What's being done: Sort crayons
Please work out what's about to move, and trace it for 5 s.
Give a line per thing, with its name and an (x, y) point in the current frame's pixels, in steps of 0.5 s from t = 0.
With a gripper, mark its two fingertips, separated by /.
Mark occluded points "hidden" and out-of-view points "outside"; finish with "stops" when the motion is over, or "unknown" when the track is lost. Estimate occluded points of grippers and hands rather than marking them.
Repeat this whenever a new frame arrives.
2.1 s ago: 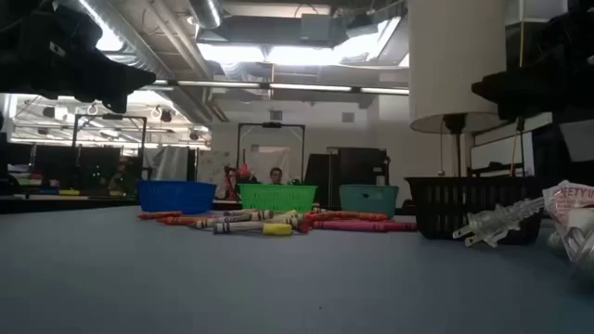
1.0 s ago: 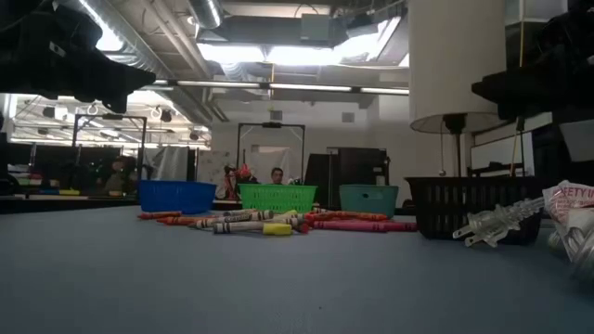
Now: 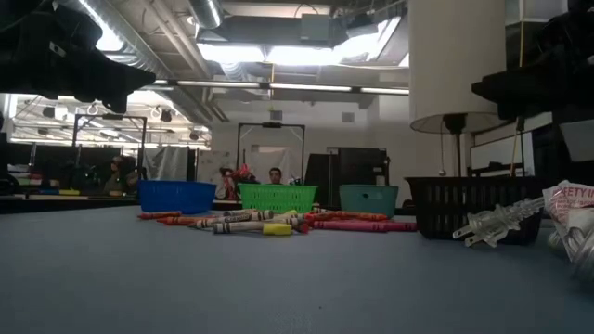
orange crayon: (356, 215) (356, 215) (356, 215) (356, 215) (356, 215) (356, 215) (356, 215) (356, 215) (357, 216) (354, 210) (344, 196)
robot's right gripper: (483, 82)/(474, 88) (487, 58)/(476, 68) (462, 8)/(453, 22) outside/(379, 8) (331, 79)/(335, 90) (327, 154)/(333, 157) (334, 193)/(344, 191) (343, 200)/(353, 200) (344, 224)/(354, 221) (347, 222)/(350, 222) (339, 203)/(340, 203)

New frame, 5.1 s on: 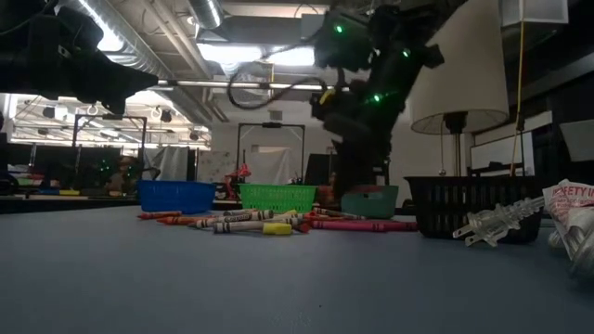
orange crayon: (342, 193) (320, 180) (299, 167) (290, 162) hidden hidden hidden hidden hidden hidden hidden
robot's left gripper: (158, 81)/(158, 81) (158, 81)/(158, 81) (158, 81)/(158, 81) (158, 82)/(158, 82) (157, 81)/(157, 81) (154, 87)/(154, 87) (160, 104)/(154, 97) (166, 124)/(163, 118) (167, 156)/(167, 152) (166, 174)/(167, 171) (173, 173)/(174, 172)
robot's right gripper: (332, 193)/(334, 192) (280, 139)/(281, 139) (283, 156)/(284, 157) (281, 161)/(283, 161) (279, 161)/(284, 161) (261, 155)/(267, 157) (213, 92)/(218, 98) (262, 54)/(262, 63) (316, 76)/(316, 80) (272, 69)/(278, 75) (240, 38)/(249, 48)

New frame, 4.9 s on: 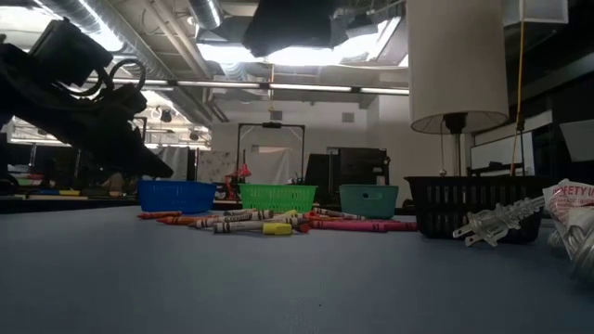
orange crayon: (160, 214) (160, 214) (160, 214) (160, 214) (162, 214) (161, 214) (152, 214) (144, 214) (162, 202) (225, 128) (273, 125)
robot's left gripper: (171, 175)/(172, 174) (177, 168)/(177, 166) (199, 166)/(200, 165) (176, 209)/(180, 209) (172, 218)/(176, 218) (171, 218)/(174, 219) (170, 211)/(173, 212) (158, 221)/(159, 221) (184, 205)/(184, 205) (242, 114)/(242, 114) (287, 105)/(288, 105)
robot's right gripper: (243, 42)/(252, 52) (238, 36)/(247, 47) (239, 37)/(248, 48) (248, 47)/(256, 57) (248, 47)/(256, 57) (253, 51)/(260, 60) (258, 57)/(265, 65) (259, 57)/(266, 65) (268, 65)/(274, 73) stops

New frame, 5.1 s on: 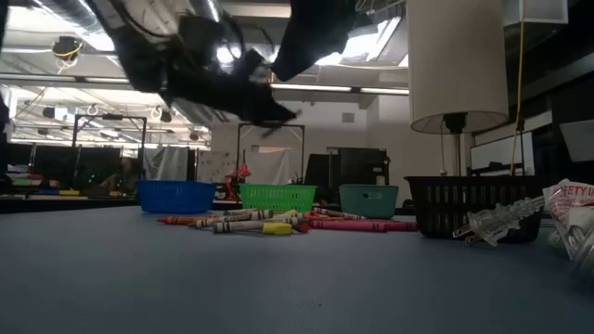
orange crayon: (282, 124) (283, 171) (280, 174) hidden hidden hidden hidden hidden hidden hidden hidden
orange crayon: (193, 221) (193, 221) (193, 221) (193, 221) (193, 221) (193, 221) (193, 221) (193, 221) (193, 221) (203, 211) (216, 198)
robot's left gripper: (295, 119)/(295, 119) (296, 166)/(297, 166) (293, 168)/(296, 170) (300, 163)/(304, 165) (277, 174)/(276, 175) (228, 199)/(223, 199) (191, 218)/(187, 220) (181, 229)/(176, 231) (177, 231)/(176, 231) (180, 220)/(180, 220) (199, 200)/(199, 200)
robot's right gripper: (276, 72)/(282, 78) (289, 81)/(293, 86) (289, 81)/(293, 86) (289, 81)/(293, 86) (312, 81)/(312, 86) (363, 94)/(356, 93) (365, 97)/(358, 95) (361, 95)/(355, 94) (381, 104)/(372, 100) (408, 109)/(399, 104) (416, 108)/(407, 102)

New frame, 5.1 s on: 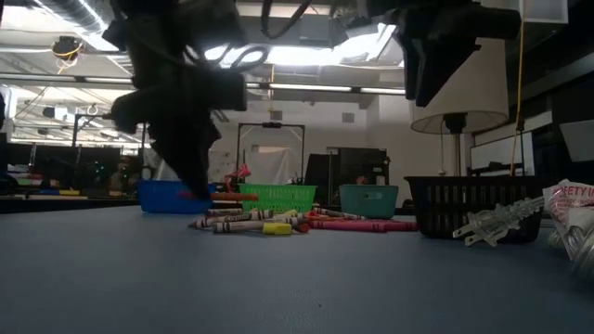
orange crayon: (218, 196) (267, 157) (282, 148) (278, 155) hidden hidden hidden hidden hidden hidden hidden
robot's left gripper: (208, 193)/(208, 193) (267, 148)/(267, 148) (278, 147)/(278, 147) (275, 162)/(275, 162) (279, 170)/(281, 171) (312, 158)/(314, 157) (321, 189)/(322, 190) (320, 207)/(320, 208) (317, 213)/(317, 215) (315, 220)/(315, 221) (315, 220)/(315, 220)
robot's right gripper: (420, 105)/(412, 99) (419, 53)/(413, 48) (412, 103)/(410, 99) (357, 143)/(357, 141) (353, 158)/(354, 156) (354, 159)/(354, 158) (349, 134)/(343, 141) (345, 120)/(338, 129) (345, 120)/(338, 129) (342, 117)/(335, 126) (351, 81)/(344, 93)

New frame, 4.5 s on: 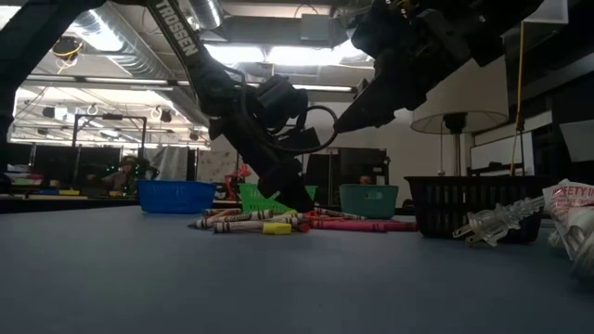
gray crayon: (303, 214) (303, 214) (323, 189) (342, 165) (357, 145) hidden hidden hidden hidden hidden hidden
robot's left gripper: (315, 220)/(315, 221) (315, 220)/(315, 220) (339, 195)/(339, 195) (357, 155)/(358, 155) (356, 142)/(356, 142) (355, 151)/(358, 151) (357, 175)/(361, 175) (361, 190)/(364, 190) (335, 210)/(337, 211) stops
robot's right gripper: (342, 117)/(335, 126) (351, 81)/(344, 93) (373, 88)/(365, 100) stops

